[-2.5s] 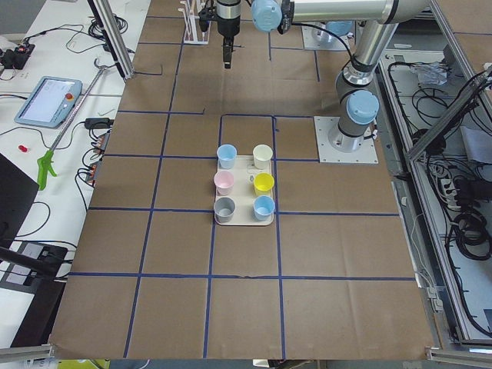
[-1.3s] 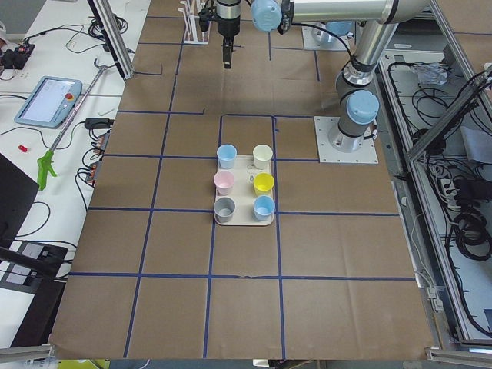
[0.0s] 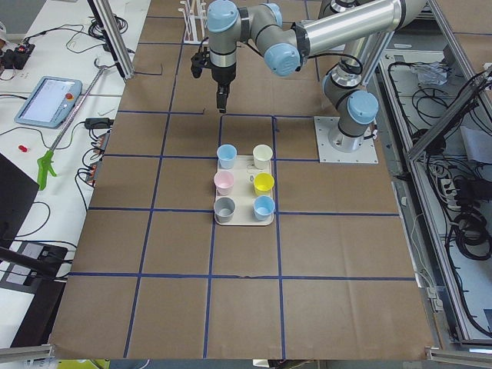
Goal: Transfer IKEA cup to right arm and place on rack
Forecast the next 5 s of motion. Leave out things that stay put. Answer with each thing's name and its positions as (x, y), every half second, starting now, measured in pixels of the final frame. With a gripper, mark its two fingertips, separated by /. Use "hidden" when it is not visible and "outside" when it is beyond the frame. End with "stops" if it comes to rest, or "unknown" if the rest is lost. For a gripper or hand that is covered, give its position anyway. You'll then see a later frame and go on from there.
light blue cup: (227, 156) (227, 156) (227, 156) (227, 156) (227, 156) (226, 158) (217, 142) (202, 115) (188, 87) (191, 62) (195, 37)
robot's left gripper: (223, 112)/(226, 94) (218, 129)/(222, 112) (218, 145)/(221, 128) (225, 152)/(226, 135) (227, 154)/(228, 138) (228, 156)/(229, 148) (221, 147)/(221, 147) (211, 128)/(211, 128) (191, 81)/(191, 80) (192, 33)/(192, 32) (201, 21)/(201, 20)
robot's right gripper: (245, 1)/outside (245, 1)/outside (245, 1)/outside (245, 1)/outside (245, 1)/outside (245, 1)/outside (245, 1)/outside (232, 5)/outside (222, 10)/(225, 9) (219, 0)/(226, 9) outside/(230, 11)

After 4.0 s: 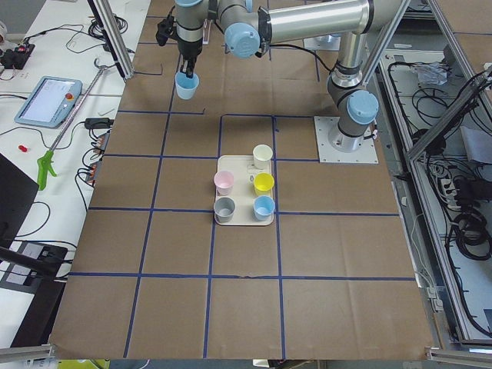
light blue cup: (187, 85) (191, 60) (195, 35) (204, 24) (216, 22) (227, 19) (228, 19) (228, 19) (228, 19) (228, 19) (225, 18)
robot's left gripper: (190, 77)/(190, 77) (192, 31)/(193, 30) (202, 21)/(202, 20) (217, 18)/(217, 18) (233, 13)/(234, 13) stops
robot's right gripper: (222, 9)/(224, 9) outside/(226, 9) outside/(231, 11) outside/(233, 12) outside/(236, 16) (223, 3)/(234, 20) (223, 7)/(233, 23) (221, 9)/(232, 25) (220, 12)/(231, 28) (220, 14)/(230, 28) (220, 17)/(229, 28)

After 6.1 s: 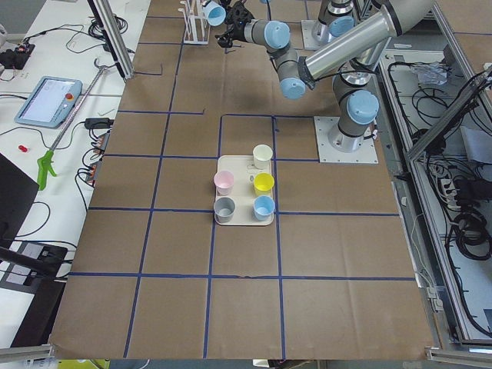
light blue cup: (214, 12) (200, 5) (192, 2) (185, 2) (178, 1) (180, 7) (181, 12) (182, 16) stops
robot's left gripper: (216, 37)/(228, 19) (206, 61)/(212, 40) (206, 74)/(206, 54) (232, 66)/(231, 50) (237, 62)/(236, 46) (234, 67)/(233, 51) (233, 68)/(232, 52) (233, 68)/(233, 53) (237, 87)/(239, 71) (255, 121)/(257, 103) (261, 135)/(262, 117)
robot's right gripper: (204, 8)/(211, 19) outside/(197, 5) outside outside outside outside (176, 3)/outside (177, 3)/outside outside outside outside

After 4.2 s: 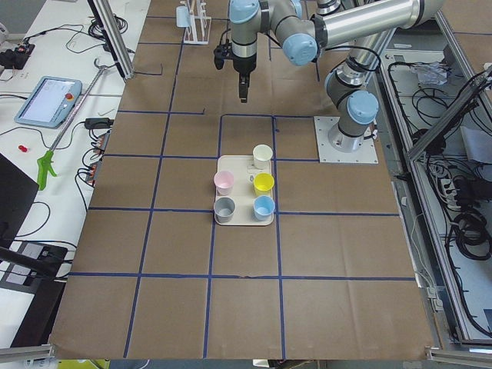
cream cup: (262, 156) (262, 156) (262, 156) (262, 156) (262, 156) (262, 157) (261, 157) (230, 123) (199, 88) (182, 60) (190, 45)
robot's left gripper: (244, 101)/(246, 84) (259, 128)/(261, 109) (260, 140)/(262, 121) (259, 153)/(260, 135) (260, 156)/(261, 139) (265, 156)/(265, 147) (261, 149)/(261, 149) (244, 124)/(244, 124) (203, 88)/(203, 87) (183, 43)/(184, 42) (192, 25)/(192, 24)
robot's right gripper: outside outside outside outside outside outside outside/(209, 0) outside outside/(210, 1) outside/(216, 2) outside/(219, 3)

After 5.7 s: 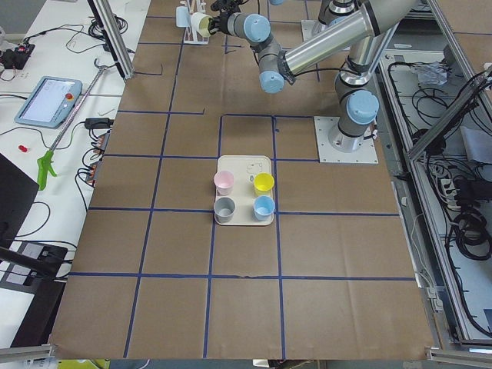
cream cup: (201, 24) (205, 23) (207, 23) (207, 22) (208, 22) (208, 22) (208, 22) (208, 22) (209, 22) (207, 19) (200, 10)
robot's left gripper: (210, 20)/(211, 20) (216, 21)/(216, 20) (217, 20)/(218, 19) (217, 19)/(218, 19) (217, 19)/(218, 19) (217, 19)/(218, 19) (217, 19)/(218, 19) (217, 18)/(218, 18) (214, 19)/(220, 13) (207, 28)/(222, 13) (199, 50)/(209, 32)
robot's right gripper: outside/(220, 8) outside/(223, 15) (211, 4)/(220, 23) (206, 7)/(215, 26) (200, 11)/(210, 30) (196, 12)/(206, 31) (196, 15)/(205, 32) (197, 20)/(203, 32) (197, 21)/(203, 31) (196, 21)/(202, 31) (188, 8)/(193, 19)

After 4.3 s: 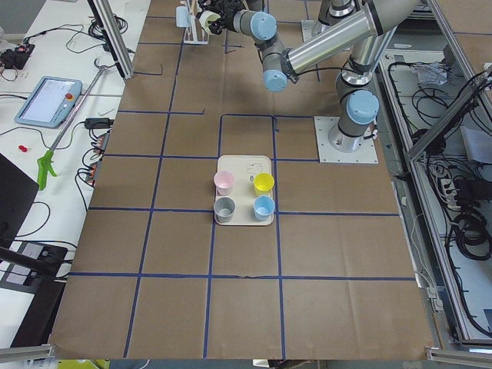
cream cup: (209, 22) (202, 13) (197, 6) hidden hidden hidden hidden hidden hidden hidden hidden
robot's left gripper: (210, 23)/(223, 11) (202, 41)/(214, 24) (194, 69)/(200, 50) (205, 75)/(207, 57) (223, 63)/(224, 48) (226, 57)/(228, 42) (228, 57)/(229, 42) (227, 59)/(228, 44) stops
robot's right gripper: (197, 21)/(203, 31) (192, 15)/(198, 26) outside/(184, 3) outside outside outside outside outside outside outside outside

